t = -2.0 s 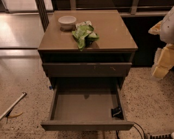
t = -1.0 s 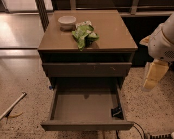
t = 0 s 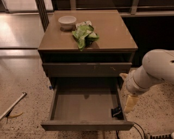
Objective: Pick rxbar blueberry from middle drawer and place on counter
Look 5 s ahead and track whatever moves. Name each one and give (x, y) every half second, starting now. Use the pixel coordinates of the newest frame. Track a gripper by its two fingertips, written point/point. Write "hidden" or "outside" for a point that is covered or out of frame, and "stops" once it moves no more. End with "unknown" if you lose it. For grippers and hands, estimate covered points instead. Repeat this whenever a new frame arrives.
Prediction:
robot gripper with yellow fingers: (120, 75)/(126, 113) (117, 80)/(123, 115) (117, 80)/(123, 115) (118, 82)/(125, 112) (117, 85)/(124, 112) (115, 88)/(122, 115) (114, 90)/(121, 116) (113, 92)/(120, 117) (113, 93)/(119, 118) (113, 94)/(119, 117) (113, 95)/(120, 117)

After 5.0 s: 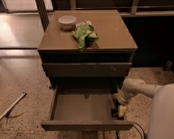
dark blue rxbar blueberry: (116, 112) (115, 110) (115, 107) (115, 104) (117, 100) (120, 93) (124, 85) (125, 69) (124, 52) (123, 43) (122, 40)
robot gripper with yellow fingers: (113, 95)/(120, 117) (113, 99)/(118, 114) (114, 102)/(116, 110) (114, 99)/(116, 108) (116, 95)/(119, 104) (118, 88)/(123, 98) (122, 80)/(127, 90) (123, 64)/(127, 75) (123, 46)/(124, 57) (123, 37)/(122, 48) (124, 36)/(122, 44)

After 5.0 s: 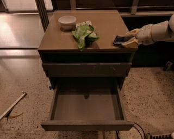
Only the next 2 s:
robot gripper with yellow fingers: (124, 36)/(122, 44) (122, 37)/(120, 43) (122, 37)/(119, 43) (124, 35)/(119, 43) (131, 29)/(119, 45)

